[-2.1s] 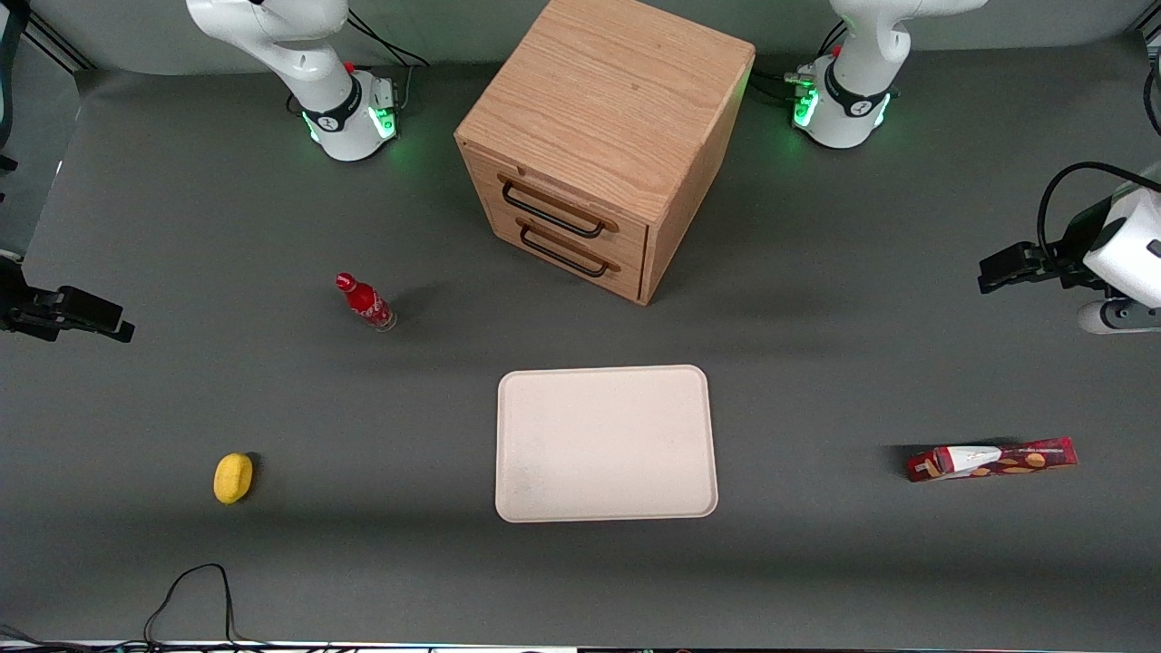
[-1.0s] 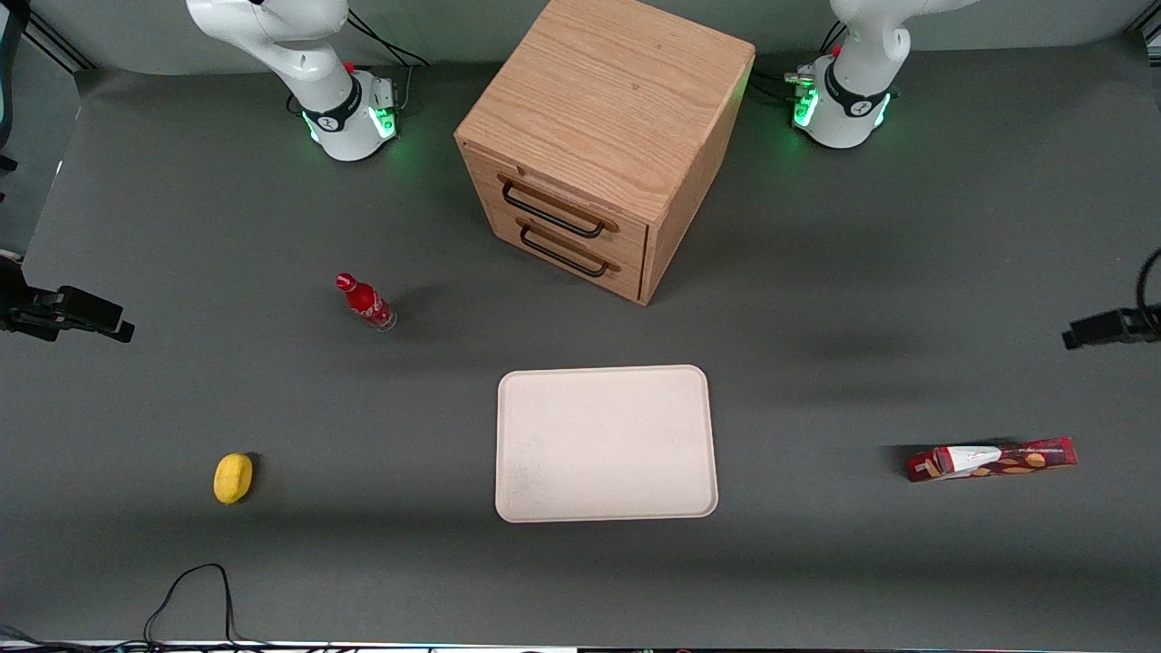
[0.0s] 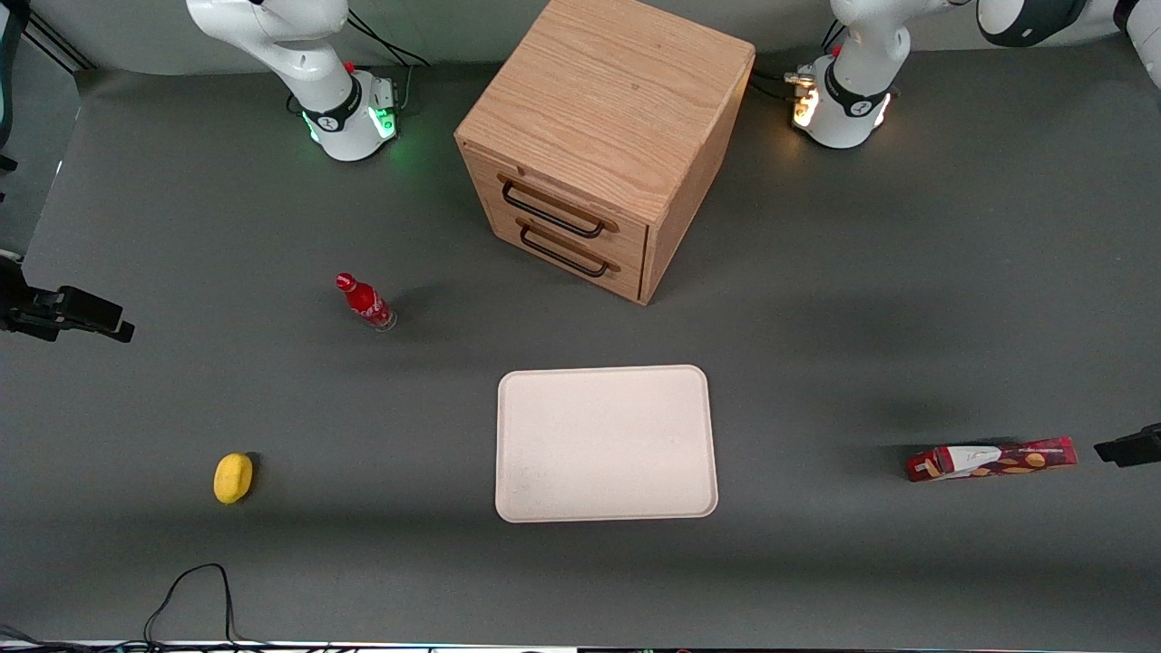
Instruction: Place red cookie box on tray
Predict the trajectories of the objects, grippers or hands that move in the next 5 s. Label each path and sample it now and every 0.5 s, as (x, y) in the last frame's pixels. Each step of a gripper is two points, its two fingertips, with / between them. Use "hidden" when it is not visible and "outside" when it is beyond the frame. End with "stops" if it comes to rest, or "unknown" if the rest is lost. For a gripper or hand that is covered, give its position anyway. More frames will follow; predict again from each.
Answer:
red cookie box: (992, 459) (992, 459) (992, 459) (992, 459) (992, 459) (992, 459) (1014, 459) (1041, 460) (1069, 461) (1020, 435) (961, 405)
gripper: (1101, 452)/outside (1119, 463)/(1127, 398) (1098, 465)/(1081, 400) (1044, 481)/(1027, 423) (1024, 489)/(1006, 434) (1007, 483)/(992, 430) (995, 461)/(991, 448) (1005, 462)/(1005, 461) (1086, 460)/(1085, 458) outside (1006, 398)/(1006, 396)

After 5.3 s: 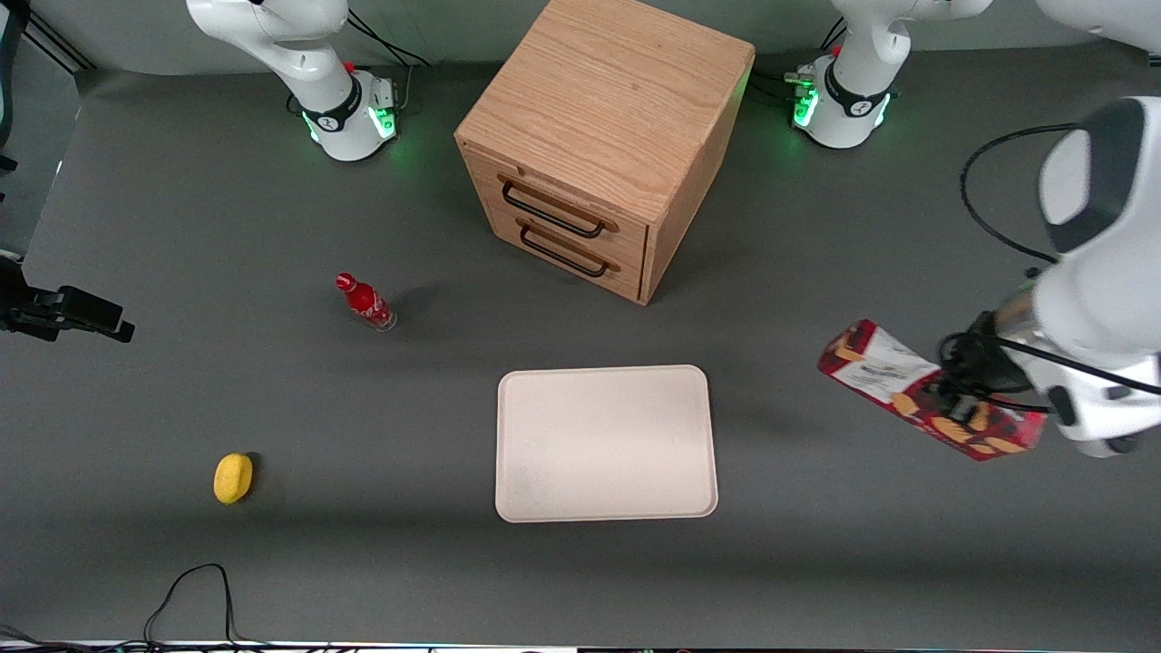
red cookie box: (931, 390) (845, 382) (760, 373) (693, 377) (685, 406) (680, 429) stops
gripper: (924, 388)/(925, 386) (784, 350)/(785, 349) (684, 326)/(687, 326) (696, 363)/(698, 363) (676, 413)/(678, 413) (681, 429)/(682, 429) (684, 434)/(686, 434) (670, 438)/(703, 434) (693, 391)/(756, 382) (791, 330)/(863, 321) (906, 307)/(980, 301)

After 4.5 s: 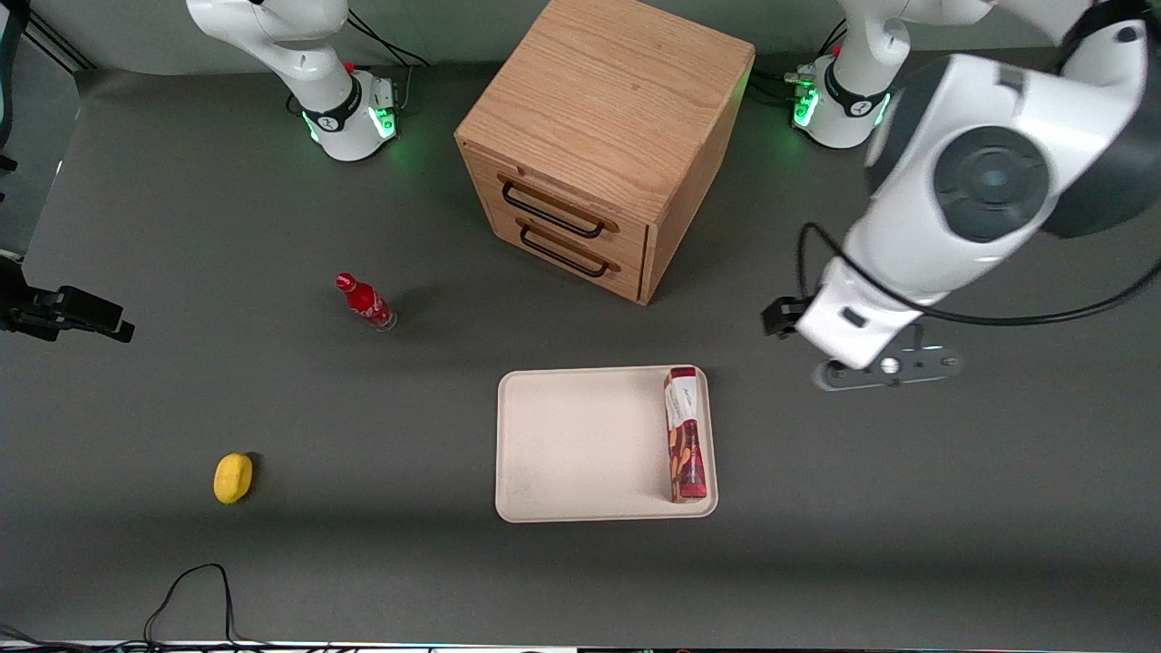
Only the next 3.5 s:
gripper: (786, 330)/(859, 322) (903, 308)/(977, 302) (949, 316)/(1021, 309) (975, 319)/(1047, 310) (975, 309)/(1047, 300) (982, 301)/(1055, 292) stops

